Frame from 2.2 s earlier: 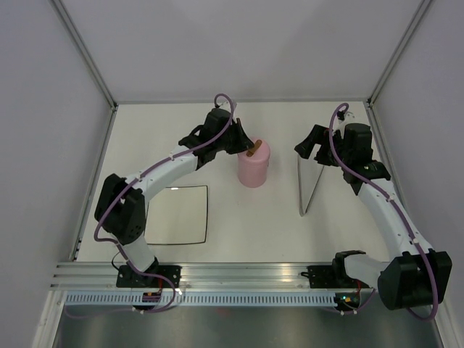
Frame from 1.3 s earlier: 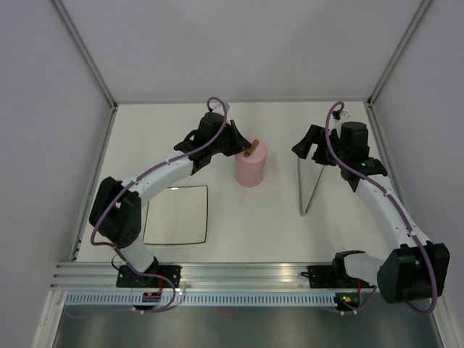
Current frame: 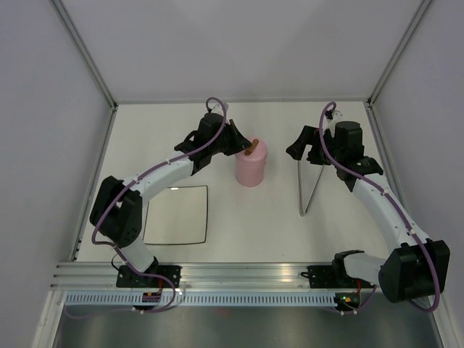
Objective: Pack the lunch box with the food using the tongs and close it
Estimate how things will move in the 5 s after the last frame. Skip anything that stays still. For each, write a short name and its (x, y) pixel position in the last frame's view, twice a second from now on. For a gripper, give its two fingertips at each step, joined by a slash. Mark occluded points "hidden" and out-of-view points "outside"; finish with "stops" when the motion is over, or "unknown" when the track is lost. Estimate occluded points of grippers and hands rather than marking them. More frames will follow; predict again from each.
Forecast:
pink lid with brown strap: (252, 149) (251, 150) (249, 150) (249, 151) (250, 150) (251, 149) (250, 150) (248, 150) (249, 152) (248, 157) (247, 160)
robot's left gripper: (250, 143)/(250, 143) (249, 146)/(249, 146) (247, 144)/(247, 144) (246, 147)/(246, 147) (247, 145)/(247, 145) (249, 146)/(249, 146) (249, 146)/(249, 146) (244, 146)/(244, 146) (245, 152)/(245, 152) (247, 157)/(247, 157) (246, 158)/(246, 158)
robot's right gripper: (288, 150)/(308, 153) (281, 149)/(301, 151) (275, 149)/(295, 150) (274, 150)/(294, 151) (268, 148)/(287, 149) (265, 147)/(277, 147) (265, 145)/(275, 145) (268, 159)/(278, 158) (269, 144)/(280, 144) (258, 159)/(267, 157) (256, 156)/(265, 154)

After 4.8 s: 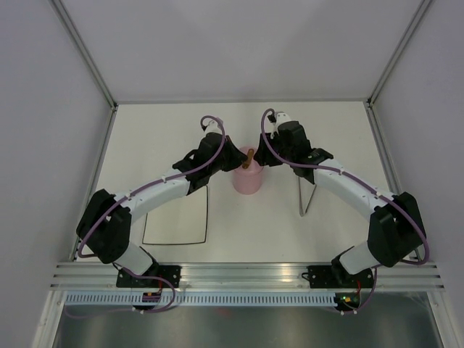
robot's left gripper: (246, 158)/(246, 158) (236, 157)/(246, 155) (230, 139)/(230, 139) (242, 152)/(242, 152) (234, 155)/(234, 155) (233, 149)/(233, 149) (242, 161)/(242, 161) (238, 161)/(238, 161) (216, 151)/(227, 151) (207, 152)/(219, 150) (224, 160)/(231, 159)
robot's right gripper: (255, 157)/(264, 156) (257, 149)/(268, 147) (253, 147)/(264, 146) (253, 157)/(261, 156) (257, 153)/(265, 152) (258, 144)/(258, 144) (253, 160)/(253, 160) (256, 159)/(256, 159) (267, 147)/(267, 147) (260, 160)/(271, 161) (257, 159)/(267, 160)

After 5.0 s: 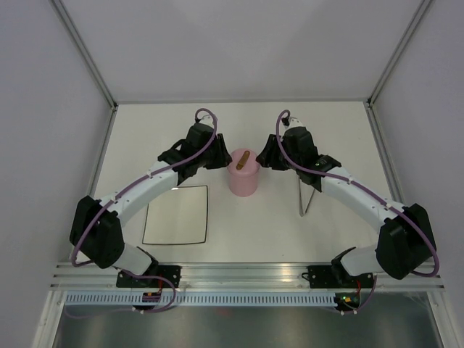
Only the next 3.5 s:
pink cylindrical lunch box: (244, 173) (245, 176) (250, 179) stops
pink lid with brown strap: (244, 161) (246, 164) (251, 167) stops
robot's left gripper: (224, 160)/(231, 159) (230, 165)/(234, 165) (242, 180)/(244, 179) (237, 180)/(241, 180) (219, 173)/(232, 171) (208, 182)/(221, 179) (199, 187)/(212, 184) (186, 183)/(209, 177)
robot's right gripper: (257, 159)/(267, 160) (253, 155)/(258, 155) (249, 151)/(253, 151) (244, 143)/(259, 142) (249, 157)/(266, 150) (244, 172)/(258, 163) (243, 167)/(257, 159) (250, 145)/(274, 136)

